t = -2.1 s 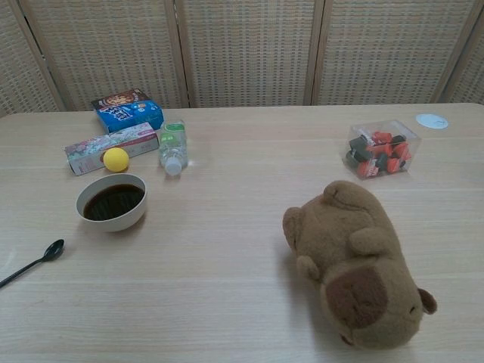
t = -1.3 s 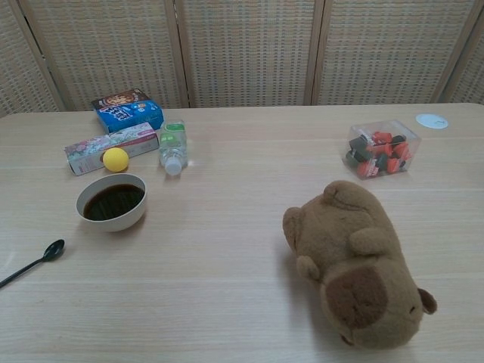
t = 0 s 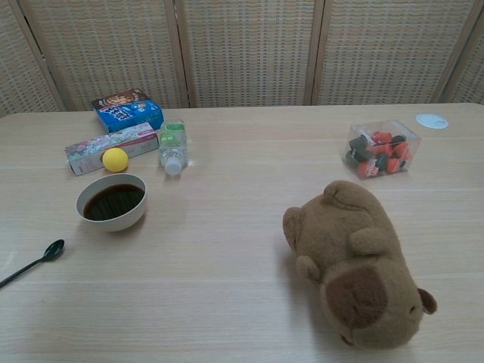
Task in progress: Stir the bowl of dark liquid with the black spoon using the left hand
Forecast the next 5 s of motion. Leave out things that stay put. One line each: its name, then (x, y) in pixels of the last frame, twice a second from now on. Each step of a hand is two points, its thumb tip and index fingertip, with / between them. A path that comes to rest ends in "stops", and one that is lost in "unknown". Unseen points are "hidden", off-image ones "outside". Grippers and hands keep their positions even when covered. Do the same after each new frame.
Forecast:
black spoon: (35, 262) (35, 262) (35, 262) (34, 262) (31, 260) (24, 258) stops
left robot hand: outside outside outside (1, 302)/(21, 280) (0, 298)/(7, 277) outside outside outside outside (0, 269)/(2, 246) (1, 268)/(5, 251)

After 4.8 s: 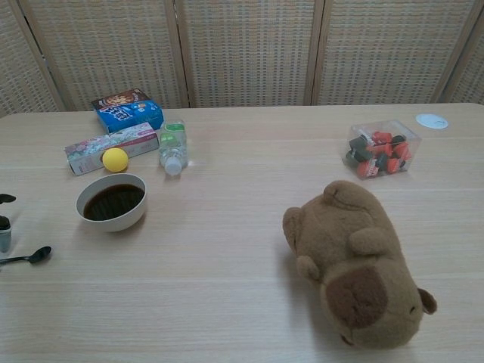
black spoon: (23, 258) (23, 258) (24, 257) (23, 258) (21, 256) (16, 234) (15, 187) (42, 155) (81, 172) (105, 181) (117, 192)
left robot hand: (0, 270)/(5, 250) (2, 265)/(7, 253) (5, 265)/(9, 255) (5, 263)/(8, 256) (3, 261)/(5, 253) (0, 237)/(0, 228) (0, 183)/(0, 176) (28, 149)/(35, 144) (75, 158)/(82, 154) (102, 168)/(108, 164) (115, 180)/(122, 177)

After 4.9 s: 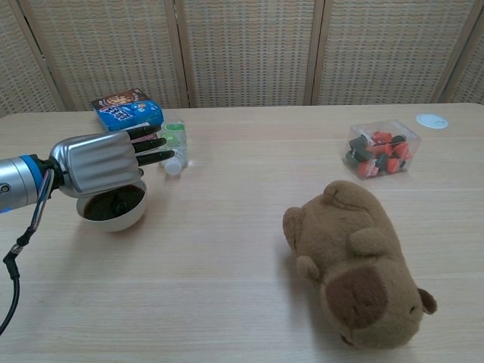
black spoon: (116, 192) (121, 190) (112, 189) (116, 191) (117, 192) (112, 191) (121, 189) (116, 181) (107, 175) (112, 182) (116, 188)
left robot hand: (114, 180)/(121, 177) (119, 178)/(126, 175) (111, 177)/(117, 173) (114, 180)/(121, 177) (115, 180)/(122, 177) (109, 178)/(116, 175) (119, 177)/(126, 174) (113, 167)/(120, 164) (101, 159)/(108, 156) (104, 166)/(113, 163) (104, 168)/(123, 157)

